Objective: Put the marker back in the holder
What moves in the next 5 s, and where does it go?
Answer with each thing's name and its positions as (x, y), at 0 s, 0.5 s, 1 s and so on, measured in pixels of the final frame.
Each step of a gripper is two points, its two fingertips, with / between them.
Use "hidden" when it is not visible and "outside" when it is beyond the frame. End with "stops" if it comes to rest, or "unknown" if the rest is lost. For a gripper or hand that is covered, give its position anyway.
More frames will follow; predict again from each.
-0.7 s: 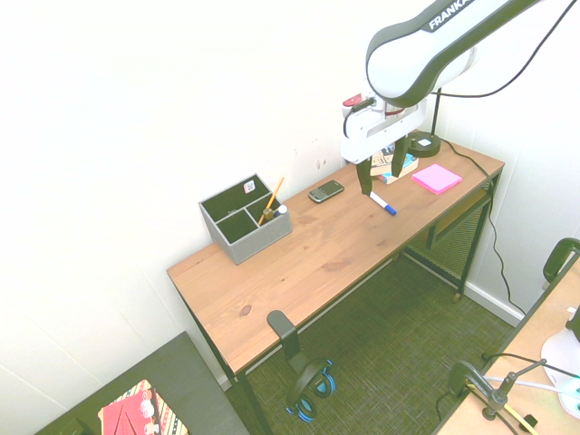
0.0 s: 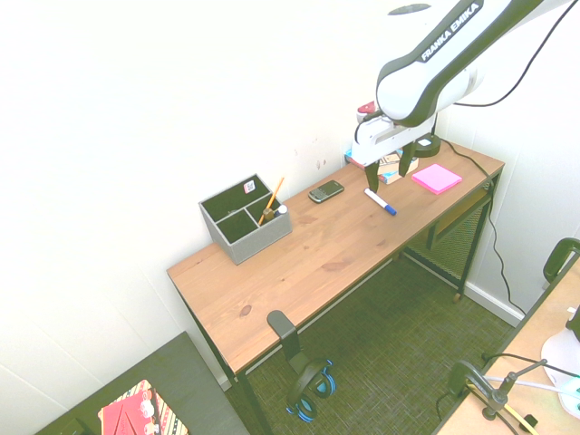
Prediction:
white marker with blue cap: (381, 202) (381, 202) (381, 202) (381, 202) (381, 202) (371, 203) (300, 187) (250, 199) (240, 223) (237, 235) (235, 239)
robot gripper: (374, 192)/(401, 177) (382, 208)/(407, 193) (388, 221)/(410, 207) (386, 216)/(401, 207) (384, 212)/(391, 206) (375, 209)/(381, 205) (301, 191)/(310, 189) (248, 200)/(257, 200) (236, 222)/(244, 224) (232, 228)/(244, 231) (236, 200)/(259, 203)

